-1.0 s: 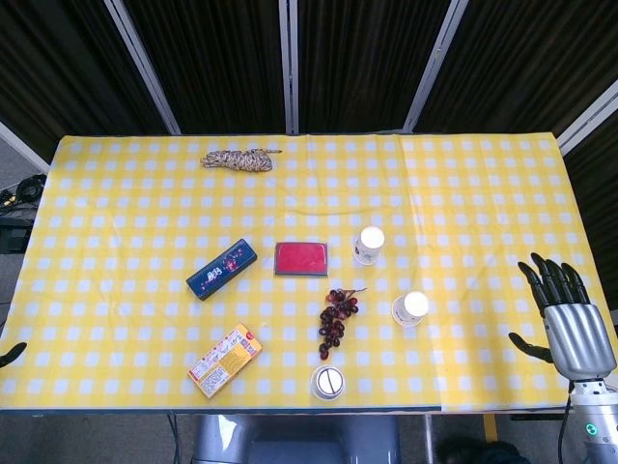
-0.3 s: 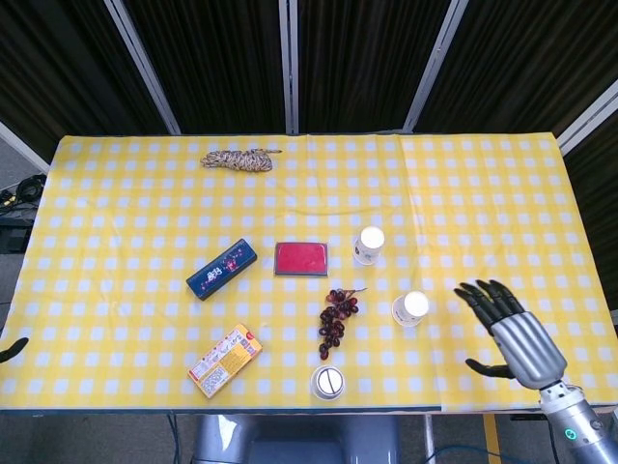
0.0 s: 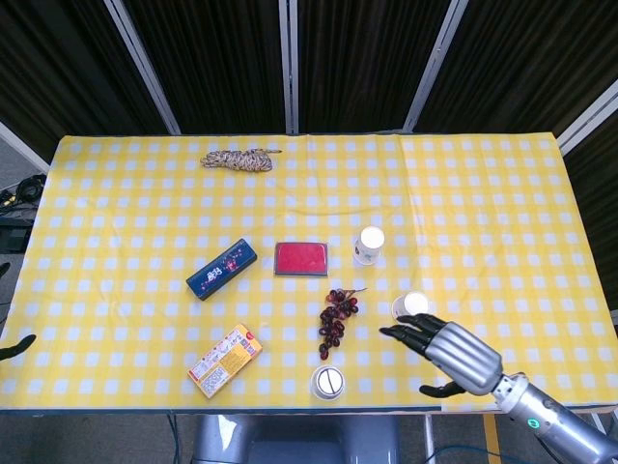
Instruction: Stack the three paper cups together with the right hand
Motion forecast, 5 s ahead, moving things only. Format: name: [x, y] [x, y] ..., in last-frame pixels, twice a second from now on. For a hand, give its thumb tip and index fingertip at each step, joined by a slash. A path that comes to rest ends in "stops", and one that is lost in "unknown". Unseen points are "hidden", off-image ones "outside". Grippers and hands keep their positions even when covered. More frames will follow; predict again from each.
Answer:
white paper cup with black line on base: [328, 383] [328, 383] [328, 383] [328, 382] [343, 368] [412, 315] [439, 315] [433, 308] [423, 304] [409, 308] [409, 308]
right robot hand: [420, 389]/[380, 330] [371, 406]/[317, 370] [356, 401]/[308, 373] [345, 398]/[309, 376] [354, 378]/[330, 358] [422, 328]/[405, 301] [448, 326]/[434, 297] [441, 319]/[427, 292] [434, 317]/[416, 284] [433, 323]/[404, 269] [413, 285]/[388, 230]

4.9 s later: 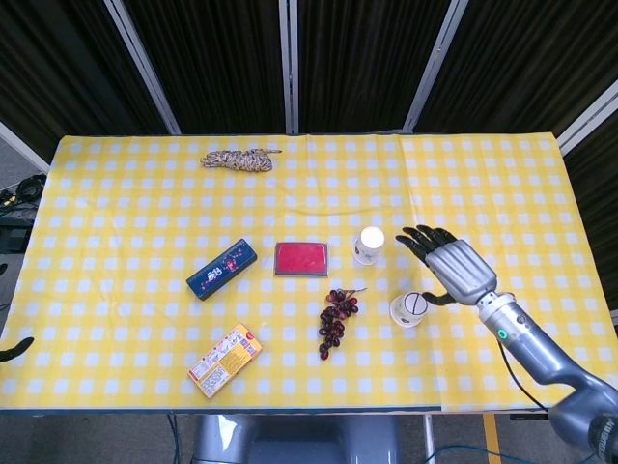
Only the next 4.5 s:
white paper cup with plain base: [369, 246] [369, 246] [368, 246] [369, 245] [379, 247] [416, 268] [431, 297] [423, 301] [411, 307] [411, 307]
right robot hand: [423, 295]/[396, 238] [381, 259]/[364, 212] [365, 256]/[351, 222] [374, 250]/[366, 227] [387, 254]/[375, 229] [426, 278]/[411, 250] [443, 307]/[425, 279] [438, 314]/[417, 281] [449, 333]/[416, 273] [470, 328]/[445, 263]

